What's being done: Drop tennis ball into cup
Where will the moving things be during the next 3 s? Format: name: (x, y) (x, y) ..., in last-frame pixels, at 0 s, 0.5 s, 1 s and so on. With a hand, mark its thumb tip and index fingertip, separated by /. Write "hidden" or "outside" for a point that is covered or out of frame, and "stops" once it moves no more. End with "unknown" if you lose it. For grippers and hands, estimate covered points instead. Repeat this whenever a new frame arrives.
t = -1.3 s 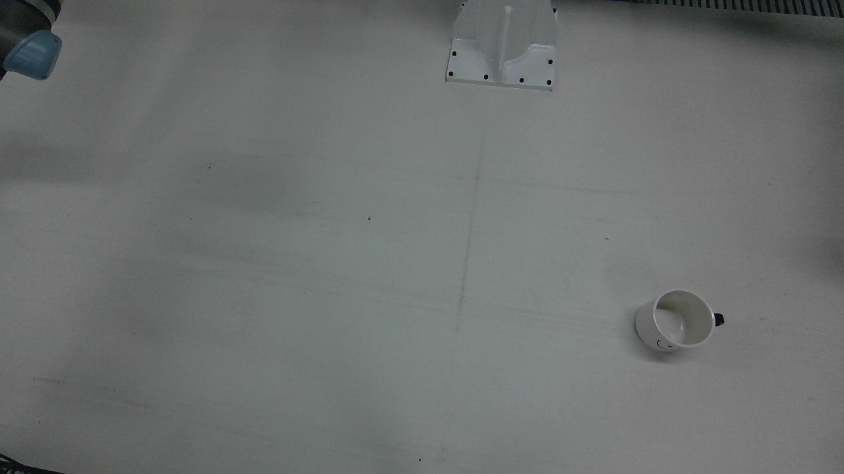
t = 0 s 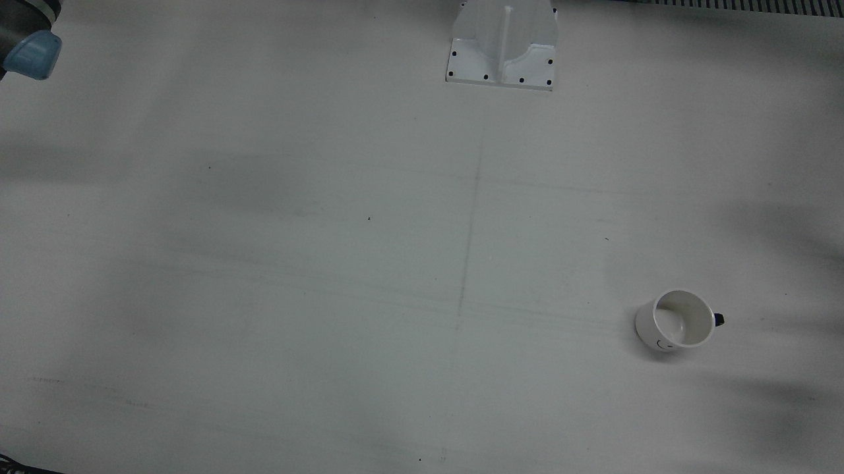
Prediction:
yellow tennis ball: hidden hidden hidden (728, 311) (690, 317) (669, 322) (673, 327)
five-fingered robot hand: outside outside outside (701, 275)/(688, 364) (702, 277)/(692, 375) (703, 279)/(694, 382) outside

